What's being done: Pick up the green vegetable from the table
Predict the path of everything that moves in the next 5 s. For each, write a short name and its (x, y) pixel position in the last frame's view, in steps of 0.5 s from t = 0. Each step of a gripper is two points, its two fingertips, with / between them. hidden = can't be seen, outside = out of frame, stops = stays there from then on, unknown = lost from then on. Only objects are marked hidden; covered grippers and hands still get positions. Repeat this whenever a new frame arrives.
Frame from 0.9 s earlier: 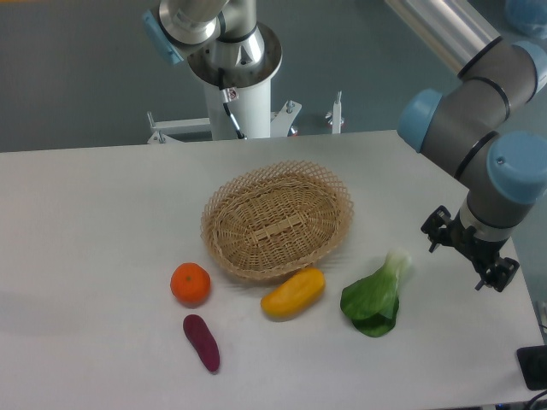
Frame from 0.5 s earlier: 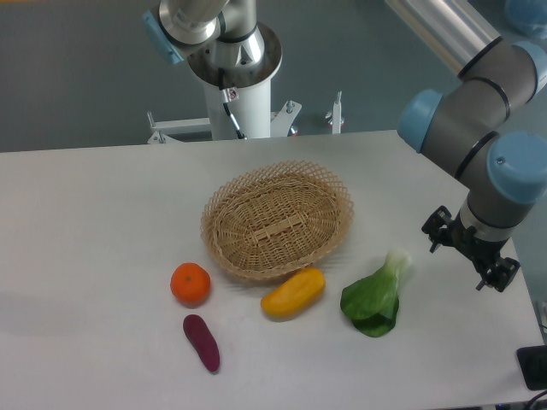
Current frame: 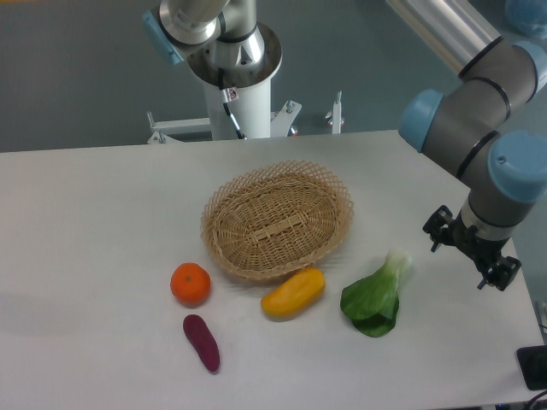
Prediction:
green bok choy: (376, 296) (376, 296) (376, 296) (376, 296) (376, 296) (376, 296) (376, 296) (376, 296) (376, 296) (378, 297) (392, 304)
gripper: (479, 282)/(437, 249) (484, 277)/(440, 245) (438, 267)/(398, 236) (425, 277)/(384, 249) (419, 281)/(378, 252) (409, 283)/(370, 255) (406, 284)/(367, 258) (403, 285)/(366, 260) (402, 289)/(365, 264) (391, 284)/(381, 278) (403, 289)/(394, 284)

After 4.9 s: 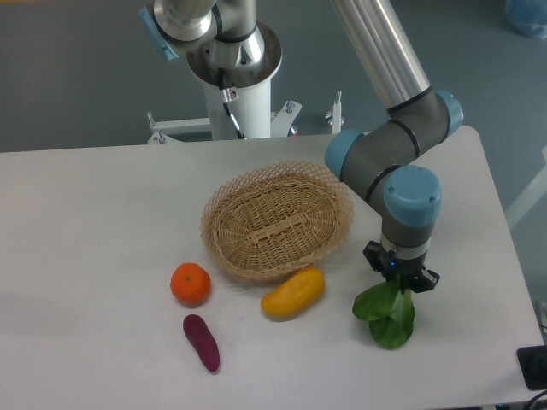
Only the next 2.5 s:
green bok choy: (391, 304) (402, 300) (418, 298) (434, 299) (439, 297) (442, 296)
gripper: (402, 289)/(393, 284) (406, 281)/(396, 275) (433, 281)/(422, 275) (449, 280)/(437, 274) (454, 280)/(442, 273) (454, 279)/(442, 271)

